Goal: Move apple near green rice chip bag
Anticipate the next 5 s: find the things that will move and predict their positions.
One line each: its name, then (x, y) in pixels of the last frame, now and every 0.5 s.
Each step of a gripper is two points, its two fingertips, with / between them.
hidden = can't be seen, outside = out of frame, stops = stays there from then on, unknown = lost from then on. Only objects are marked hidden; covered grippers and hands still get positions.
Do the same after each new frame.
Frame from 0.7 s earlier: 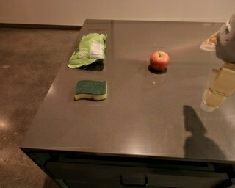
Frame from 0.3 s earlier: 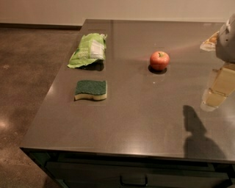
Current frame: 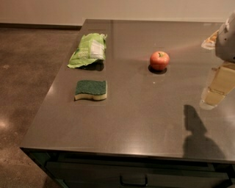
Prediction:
red apple: (159, 61) (159, 61) (159, 61) (159, 61) (159, 61) (159, 61) (159, 61) (159, 60) (160, 59) (151, 52) (137, 48)
robot gripper: (206, 107)/(203, 46) (189, 95)/(195, 39) (176, 82)/(191, 37) (168, 73)/(184, 41) (161, 68)/(175, 46) (155, 67)/(168, 49) (151, 68)/(164, 53) (152, 68)/(160, 55) (154, 65)/(159, 55) (146, 58)/(151, 48) (132, 55)/(136, 44)

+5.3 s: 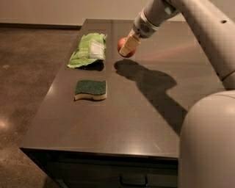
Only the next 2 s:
red apple: (127, 47) (119, 52) (115, 55) (114, 58) (115, 58)
robot gripper: (123, 54)/(126, 43) (115, 58)/(118, 48) (111, 62)/(115, 52) (110, 64)/(114, 53) (110, 67)/(115, 51)

